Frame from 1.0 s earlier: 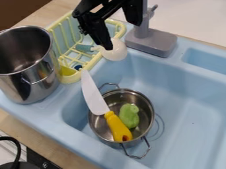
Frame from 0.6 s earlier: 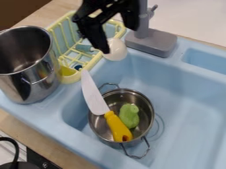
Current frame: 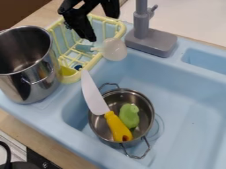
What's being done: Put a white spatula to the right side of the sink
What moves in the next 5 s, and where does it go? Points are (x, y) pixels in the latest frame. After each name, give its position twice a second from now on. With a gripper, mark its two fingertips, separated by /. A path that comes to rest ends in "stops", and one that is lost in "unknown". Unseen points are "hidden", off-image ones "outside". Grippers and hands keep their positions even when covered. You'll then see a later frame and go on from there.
white ladle with teal handle: (105, 49) (105, 49) (105, 49) (105, 49) (105, 49) (105, 49) (106, 47) (104, 38) (101, 22) (114, 14) (130, 22)
black robot gripper: (93, 41)/(116, 17) (86, 39)/(105, 18) (89, 47)/(105, 26) (89, 53)/(105, 33) (89, 59)/(105, 39) (92, 56)/(101, 44) (95, 53)/(100, 46) (93, 45)/(98, 38) (90, 32)/(95, 25) (101, 24)/(105, 17) (116, 30)/(121, 23)

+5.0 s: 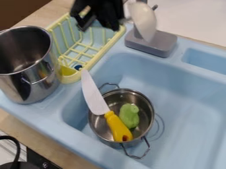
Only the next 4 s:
white ladle with teal handle: (130, 22) (165, 56) (198, 71) (213, 79) (207, 74) (208, 75) (209, 76) (206, 75) (204, 77)
black robot gripper: (116, 30)/(121, 23) (151, 60)/(158, 51) (185, 74)/(194, 66) (203, 78)/(213, 71) (200, 70)/(209, 65) (201, 68)/(212, 64) (202, 66)/(212, 63) (195, 65)/(208, 61) (184, 64)/(214, 55)

